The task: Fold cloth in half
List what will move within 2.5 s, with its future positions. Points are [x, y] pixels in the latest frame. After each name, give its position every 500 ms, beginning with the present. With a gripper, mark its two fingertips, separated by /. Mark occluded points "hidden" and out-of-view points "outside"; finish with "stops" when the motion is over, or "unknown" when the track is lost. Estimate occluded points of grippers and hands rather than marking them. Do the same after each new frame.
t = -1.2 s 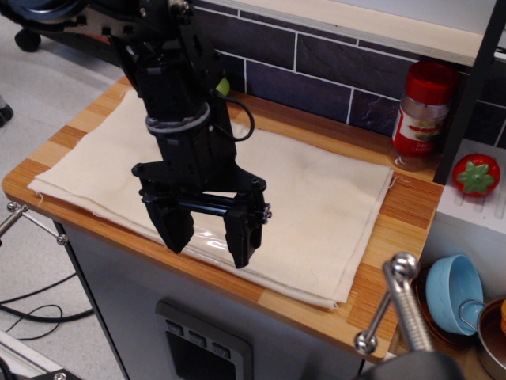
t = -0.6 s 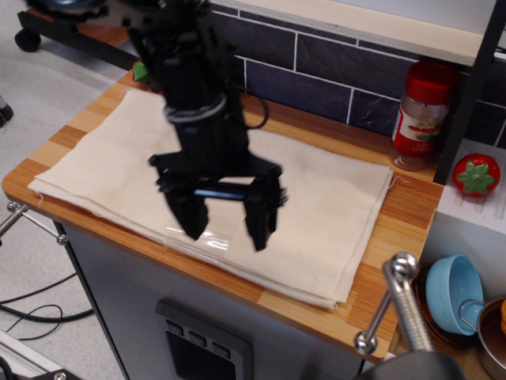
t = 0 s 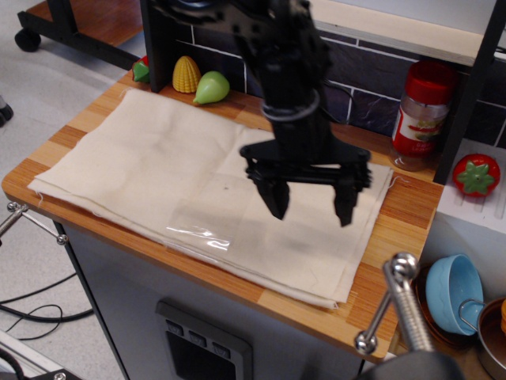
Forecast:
cream cloth: [221, 192] [221, 192] [228, 190] [232, 198] [234, 201] [235, 197]
black robot gripper: [281, 219]/[345, 226] [313, 230]/[376, 238] [327, 226]/[373, 234] [331, 233]/[359, 238] [311, 206]/[327, 210] [255, 129]/[267, 135]

